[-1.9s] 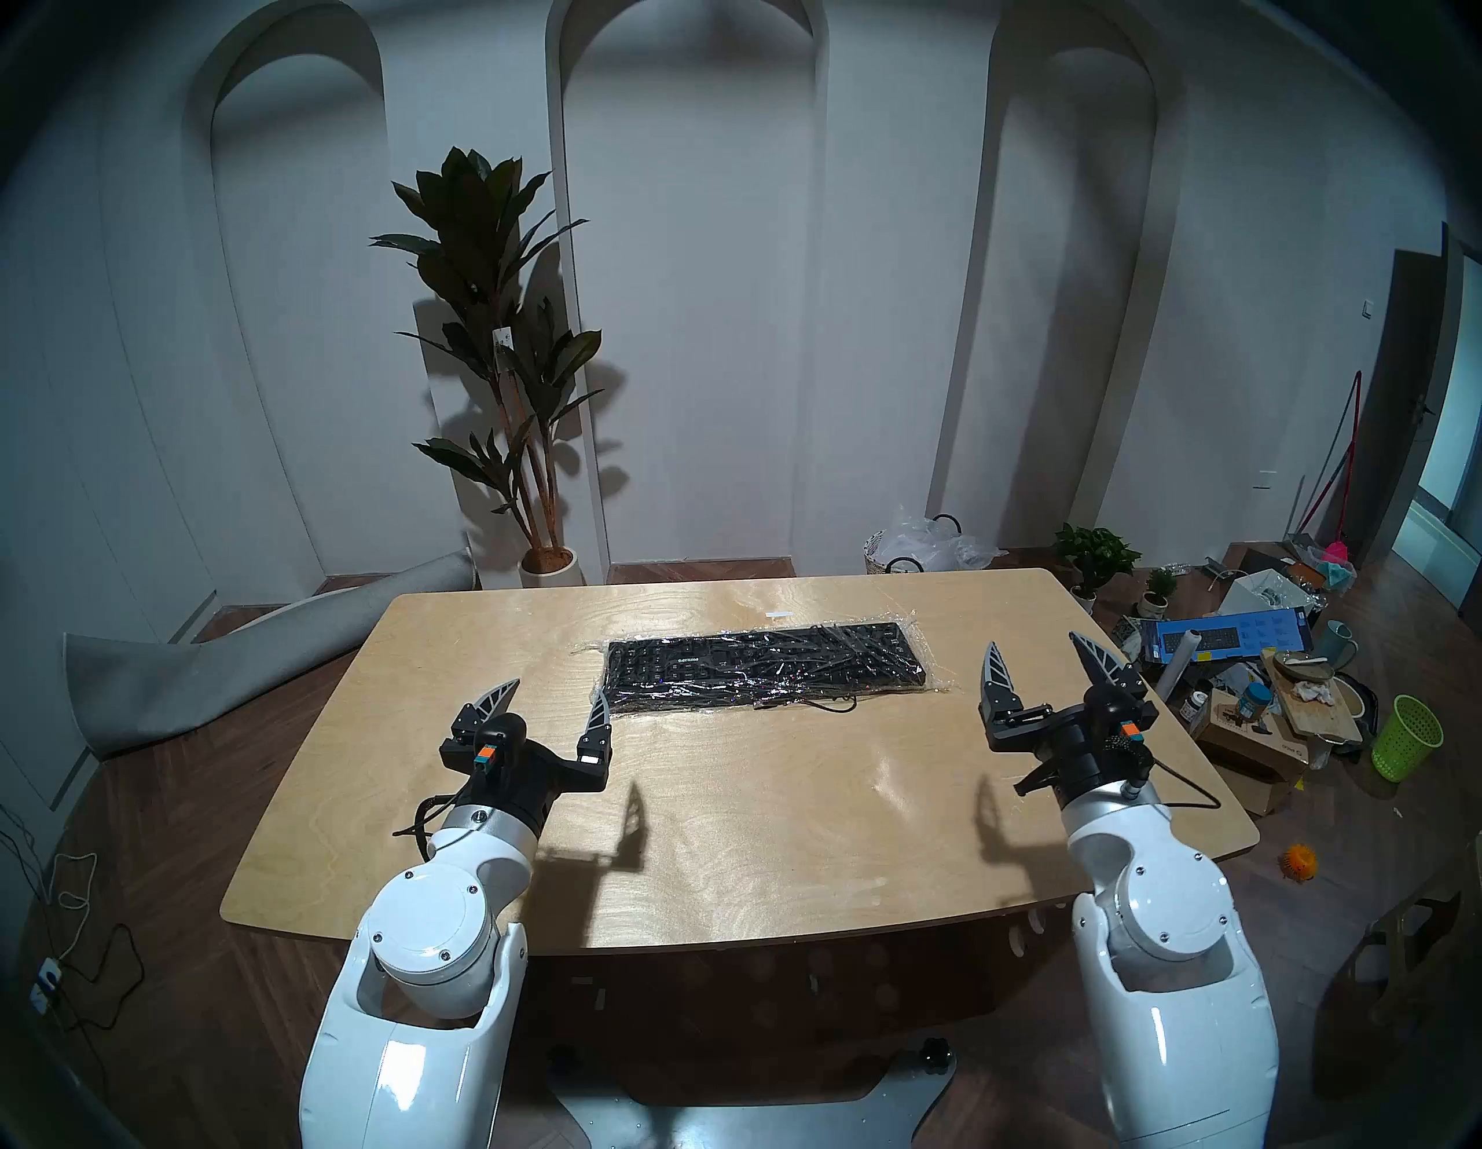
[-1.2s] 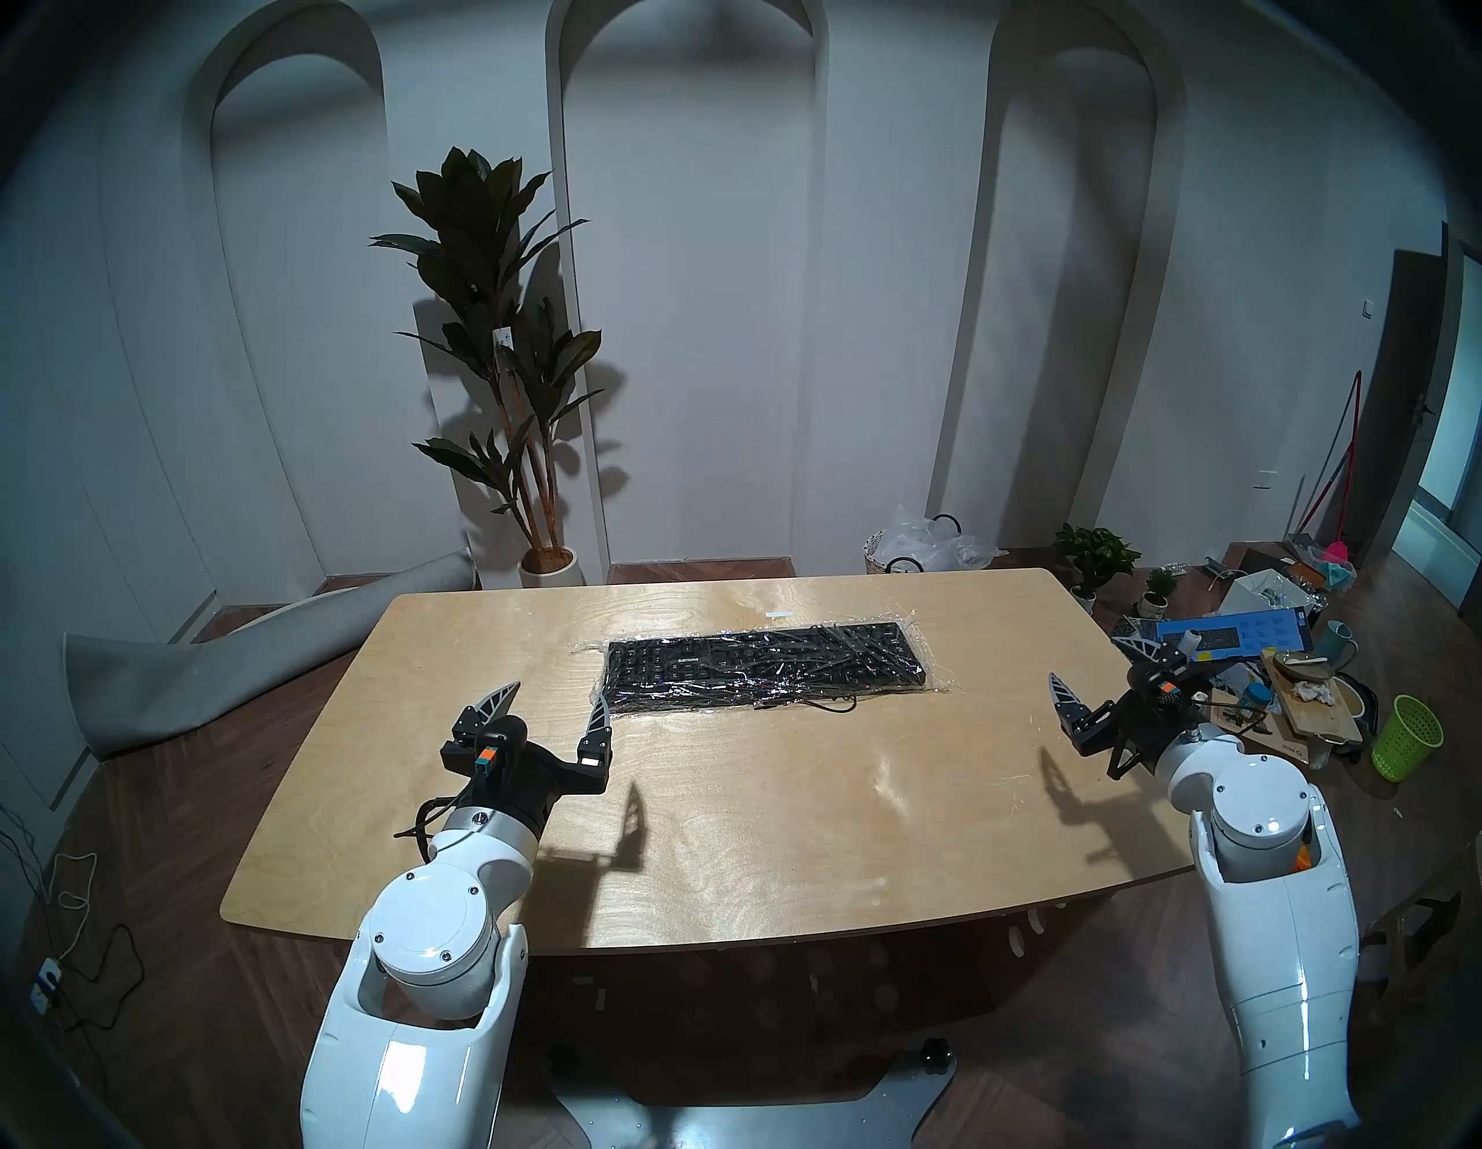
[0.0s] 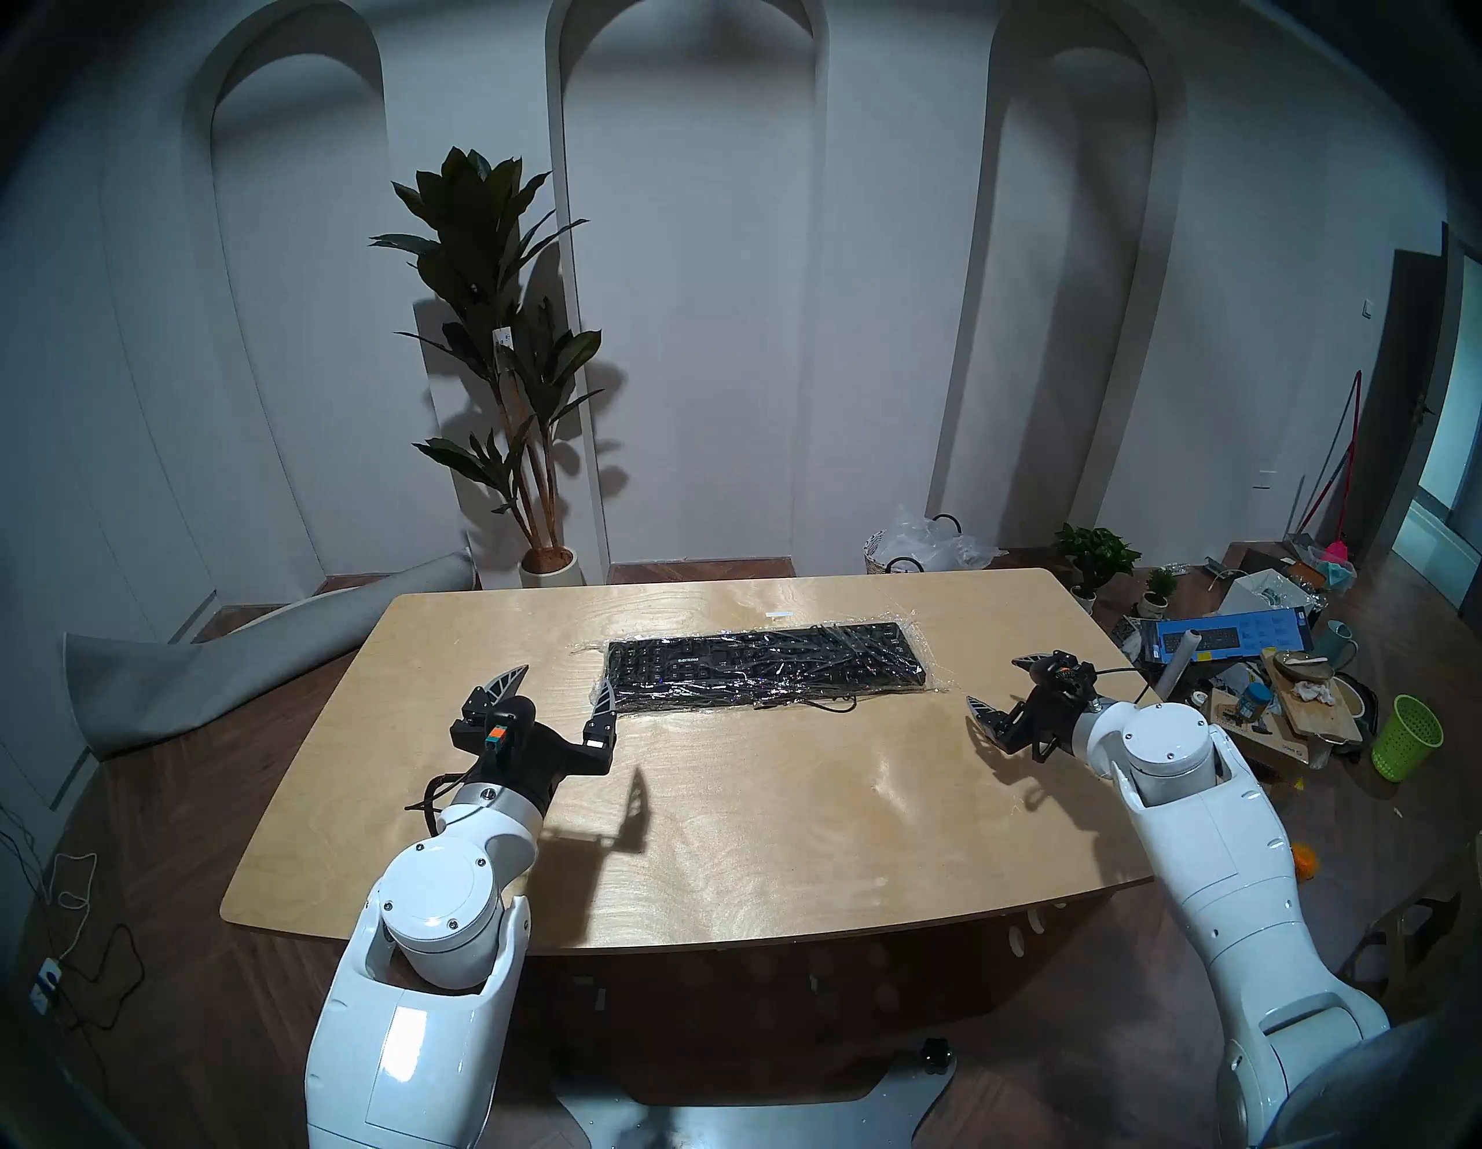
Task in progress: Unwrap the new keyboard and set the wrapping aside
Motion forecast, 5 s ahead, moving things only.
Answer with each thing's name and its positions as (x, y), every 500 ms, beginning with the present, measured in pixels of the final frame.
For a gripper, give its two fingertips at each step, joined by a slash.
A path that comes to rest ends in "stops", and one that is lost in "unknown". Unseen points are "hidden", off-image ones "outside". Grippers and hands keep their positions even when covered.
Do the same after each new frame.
clear plastic wrap: (764, 665) (764, 665) (764, 665) (764, 665) (764, 665) (763, 664) (761, 663) (759, 662) (757, 660) (761, 647) (755, 618)
robot's left gripper: (531, 668)/(604, 682) (535, 661)/(607, 675) (516, 654)/(589, 665) (500, 641)/(575, 650) (513, 642)/(587, 651) (516, 638)/(590, 650) (512, 638)/(586, 649) (515, 642)/(589, 653) stops
robot's right gripper: (1011, 663)/(967, 697) (981, 670)/(938, 703) (967, 656)/(928, 689) (947, 687)/(946, 688) (962, 645)/(961, 646) (959, 677)/(942, 723) (959, 651)/(934, 694) (929, 660)/(900, 699) (924, 686)/(923, 687) (946, 629)/(945, 630) (897, 477)/(896, 478)

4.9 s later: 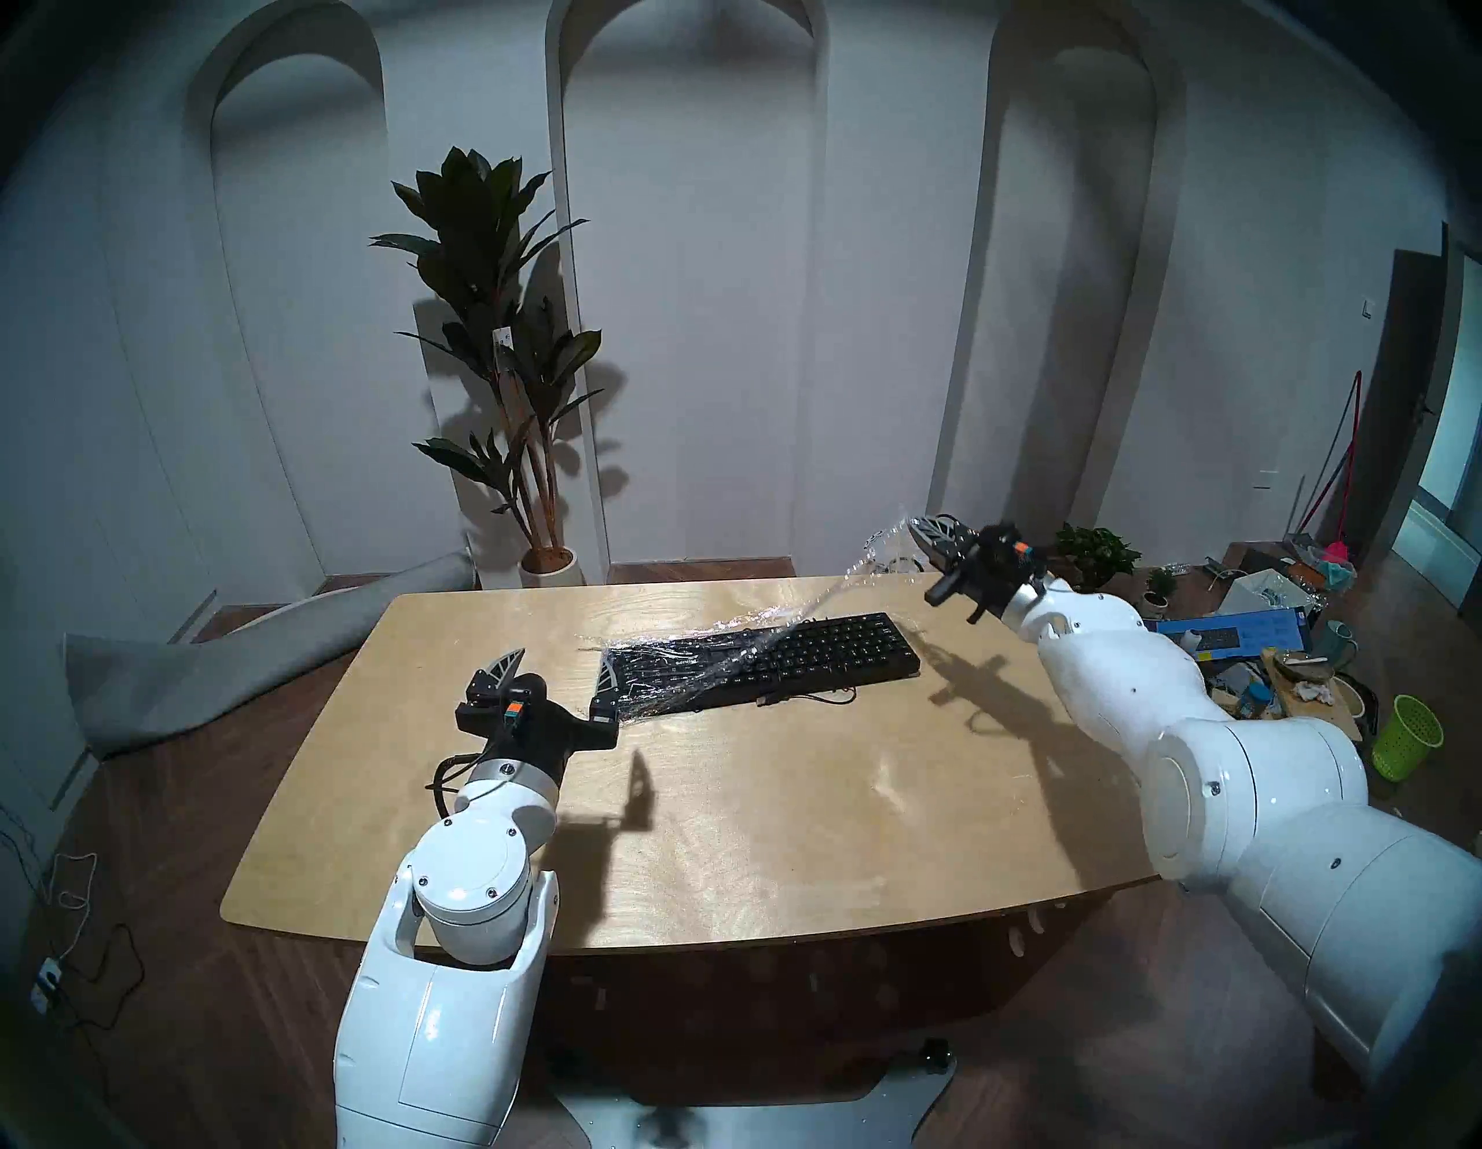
clear plastic wrap: (764, 637) (720, 544) (696, 434) (671, 324) (816, 317) (984, 360) (1111, 439) (1114, 537) (1067, 602) (1044, 646) (1039, 666)
robot's left gripper: (526, 652)/(600, 662) (503, 648)/(577, 656) (452, 644)/(529, 650) (412, 663)/(491, 665) (400, 663)/(480, 666) (426, 655)/(505, 660) (449, 648)/(527, 657) (452, 645)/(531, 654) (427, 658)/(506, 663) (432, 665)/(511, 670) (464, 660)/(540, 669)
robot's right gripper: (906, 508)/(904, 510) (829, 355)/(827, 357) (671, 191)/(669, 194) outside outside (1167, 93)/(1165, 92) outside (1188, 302)/(1186, 303) (1117, 383)/(1115, 385) (1151, 472)/(1149, 474) (1073, 618)/(1071, 619)

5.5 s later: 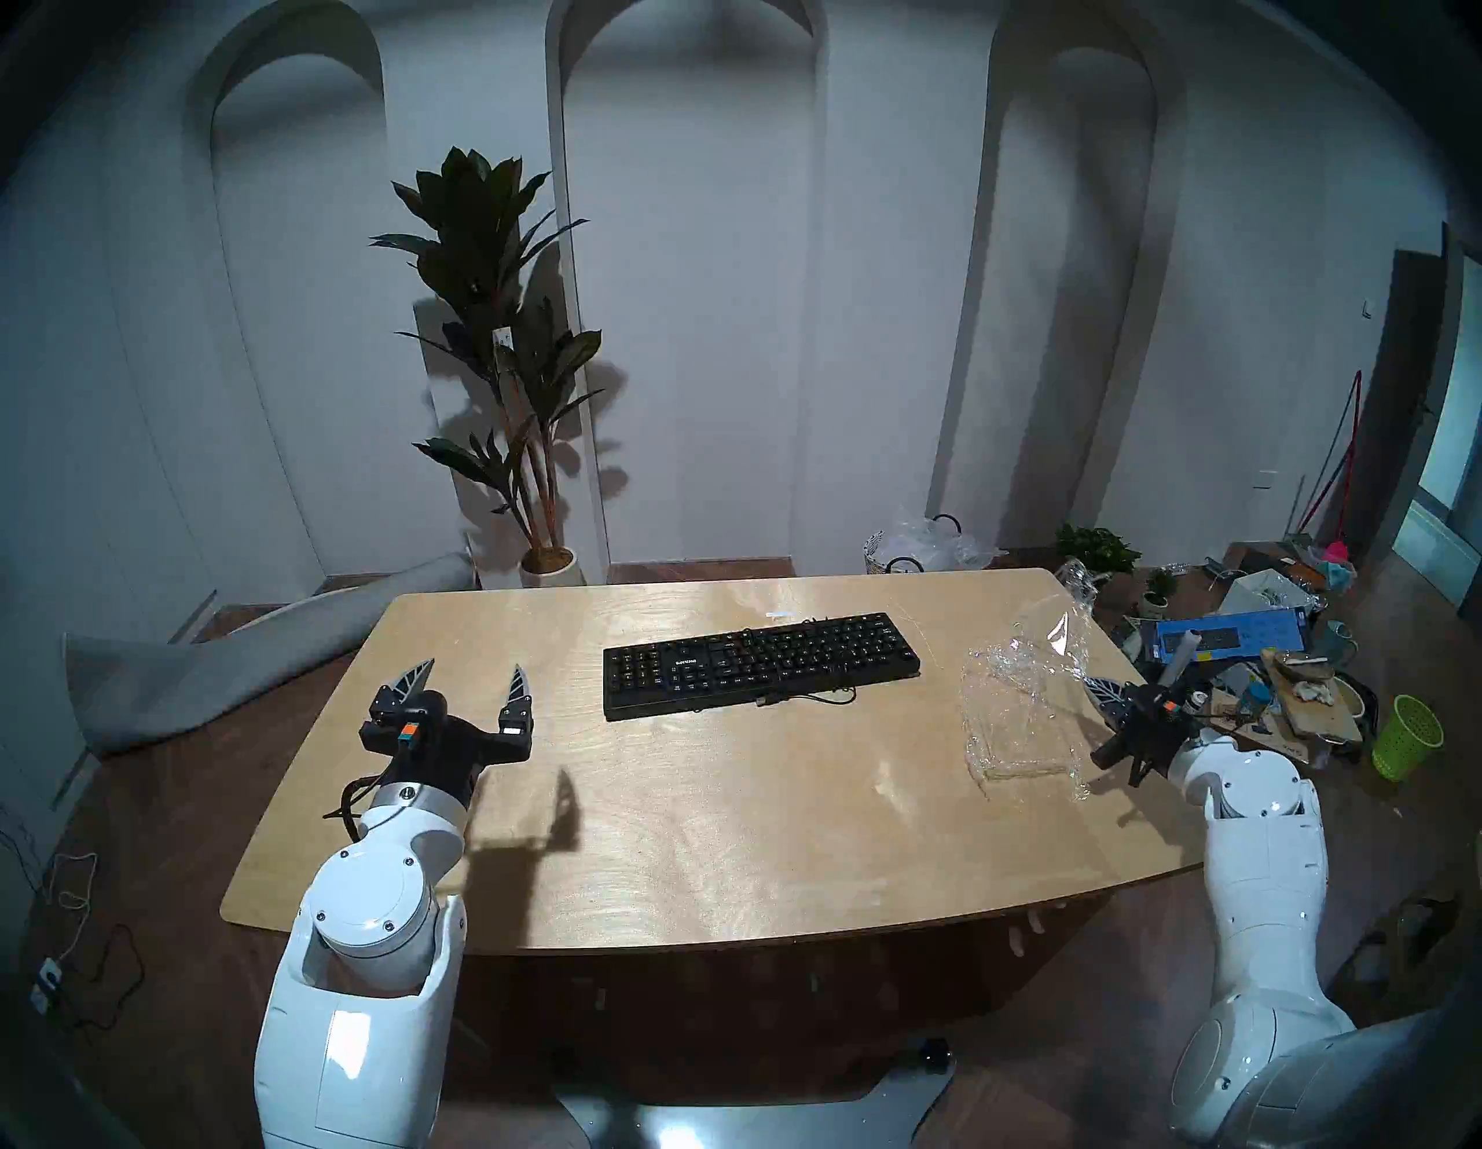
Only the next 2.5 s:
robot's left gripper: (437, 662)/(514, 668) (471, 657)/(548, 667) (466, 652)/(542, 662) (463, 653)/(538, 663) (473, 652)/(548, 663) (446, 638)/(524, 644)
robot's right gripper: (1084, 682)/(1083, 683) (1090, 735)/(1089, 736) (1090, 662)/(1046, 700) (1160, 598)/(1112, 640) (1015, 608)/(972, 639) (878, 580)/(833, 604)

